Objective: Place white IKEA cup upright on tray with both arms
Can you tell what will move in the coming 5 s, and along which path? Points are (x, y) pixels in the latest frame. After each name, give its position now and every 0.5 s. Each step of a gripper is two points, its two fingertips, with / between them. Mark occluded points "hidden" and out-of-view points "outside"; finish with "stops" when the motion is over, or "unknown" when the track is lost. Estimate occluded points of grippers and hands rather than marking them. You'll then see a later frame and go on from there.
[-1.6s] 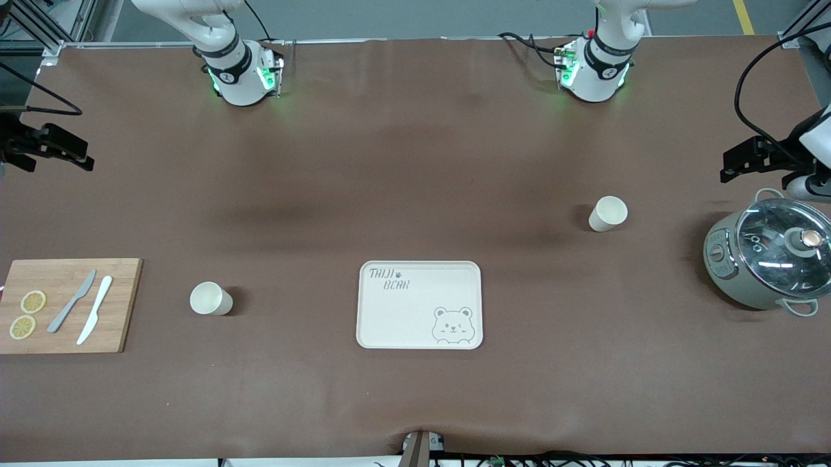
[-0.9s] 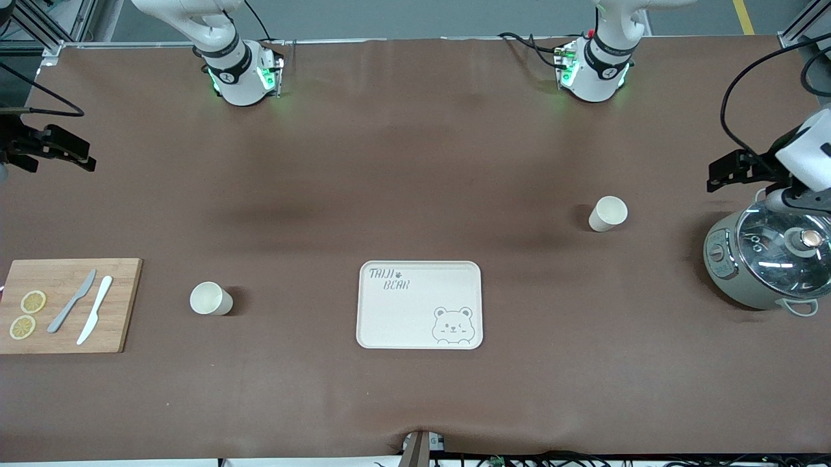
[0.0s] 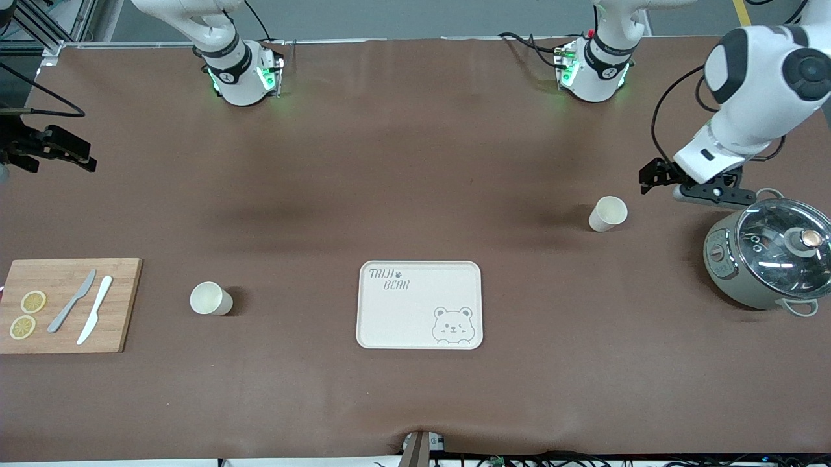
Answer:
white cup: (608, 214) (608, 214) (608, 214) (608, 214) (608, 214) (608, 214) (608, 214) (608, 217) (587, 229) (541, 246) (487, 266)
robot's left gripper: (646, 189)/(688, 195) (631, 192)/(670, 198) (619, 198)/(655, 204) (614, 204)/(650, 210) (613, 207)/(648, 213) (611, 209)/(645, 214) (613, 214)/(631, 216) (621, 217)/(622, 217) (601, 231)/(603, 231) (551, 245)/(553, 245) (500, 265)/(502, 265)
robot's right gripper: (41, 168)/(93, 167) (41, 168)/(94, 167) (41, 168)/(94, 167) (42, 169)/(95, 167) (44, 171)/(96, 170) (45, 173)/(97, 172) (48, 176)/(100, 175) (53, 179)/(104, 177) (55, 196)/(104, 193) (100, 235)/(142, 232) (126, 264)/(164, 262)

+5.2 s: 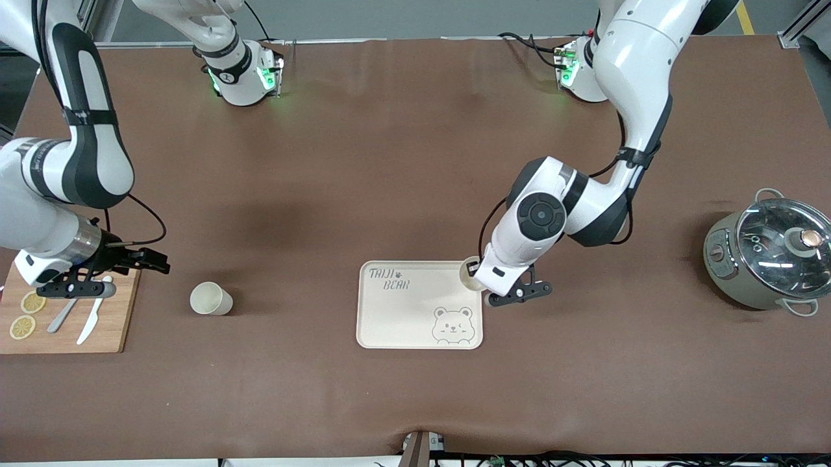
white cup: (474, 274) (462, 282) (452, 290) stops
white cup: (210, 300) (210, 300) (210, 300) (210, 300) (210, 300) (210, 300) (210, 300) (212, 300) (213, 301) (251, 297) (316, 294)
robot's left gripper: (488, 272)/(490, 272) (476, 285)/(478, 284) (466, 289)/(467, 289) (461, 287)/(463, 287) (462, 288)/(463, 288) (460, 290)/(462, 290) (451, 295)/(472, 290) (455, 288)/(491, 278) (521, 284)/(563, 276) (630, 296)/(678, 291) (673, 281)/(722, 274)
robot's right gripper: (129, 271)/(167, 270) (148, 290)/(182, 290) (162, 302)/(196, 301) (170, 304)/(204, 303) (177, 303)/(210, 303) (178, 303)/(211, 303) (193, 303)/(211, 303) (203, 303)/(204, 303) (205, 304)/(206, 304) (245, 294)/(246, 295) (315, 287)/(316, 288)

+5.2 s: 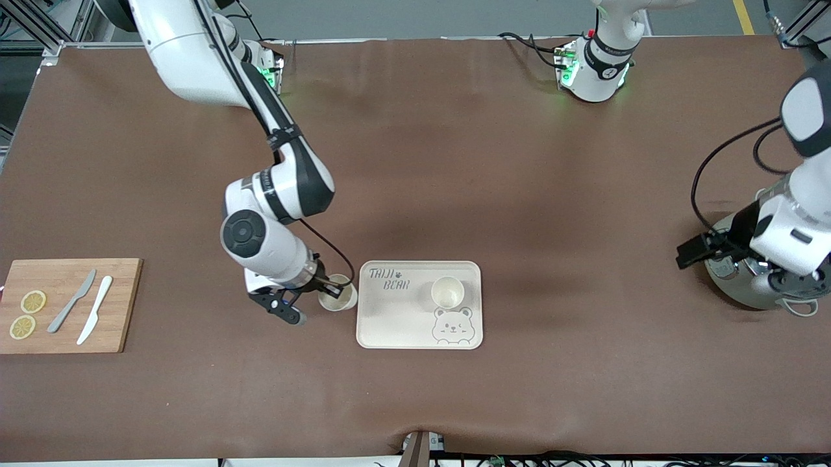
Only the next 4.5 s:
white cup: (338, 293) (366, 297) (381, 300) (386, 301) stops
robot's left gripper: (681, 265)/(730, 258) (716, 198)/(772, 195) (695, 182)/(751, 182) (701, 172)/(759, 174) (705, 170)/(764, 174) (707, 171)/(765, 176) (707, 171)/(765, 176) (708, 171)/(767, 176) (714, 176)/(773, 180) (724, 181)/(783, 184)
robot's right gripper: (330, 289)/(331, 289) (369, 291)/(370, 292) (375, 296)/(377, 297) (380, 298)/(381, 299) (381, 299)/(382, 300) (369, 294)/(388, 308) (364, 293)/(392, 311) (357, 275)/(388, 294) (283, 198)/(324, 216) (162, 140)/(209, 149)

